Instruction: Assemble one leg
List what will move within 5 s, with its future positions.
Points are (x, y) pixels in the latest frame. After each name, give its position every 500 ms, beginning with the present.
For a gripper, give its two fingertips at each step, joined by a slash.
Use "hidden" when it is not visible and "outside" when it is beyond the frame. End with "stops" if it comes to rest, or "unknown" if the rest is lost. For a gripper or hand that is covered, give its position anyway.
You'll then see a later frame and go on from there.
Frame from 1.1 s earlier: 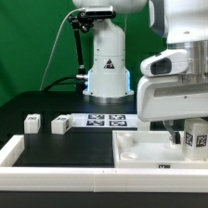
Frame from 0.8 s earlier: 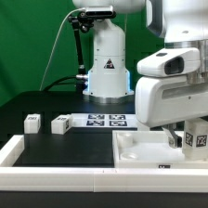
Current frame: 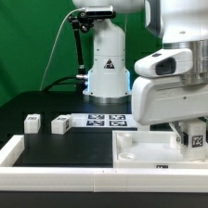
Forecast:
white table leg: (193, 141) (192, 142) (194, 142) (197, 142) (198, 143) (198, 143) (195, 143) (192, 143) (191, 142) (193, 141) (196, 143)
gripper: (187, 143)/(202, 140) (183, 142)/(199, 143) (191, 141)/(198, 145) (190, 139)/(203, 146) (179, 140)/outside (178, 144)/outside (183, 145)/(202, 142) (185, 145)/(201, 143) (185, 143)/(201, 144) (190, 142)/(196, 144) (193, 141)/(198, 146)

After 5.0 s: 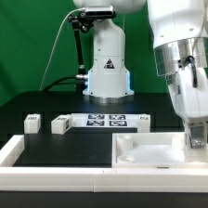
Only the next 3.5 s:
white table leg: (196, 143) (198, 145) (198, 145) (198, 145) (195, 145) (181, 142) (163, 141) (163, 141)
white square tabletop: (159, 154) (161, 155) (161, 155) (161, 155) (159, 155) (150, 151) (141, 148) (141, 148)
gripper: (193, 141)/(198, 146) (182, 142)/outside (182, 143)/outside (186, 144)/outside (188, 143)/(206, 142) (174, 140)/(190, 142) (158, 138)/(174, 142) (154, 138)/(178, 143)

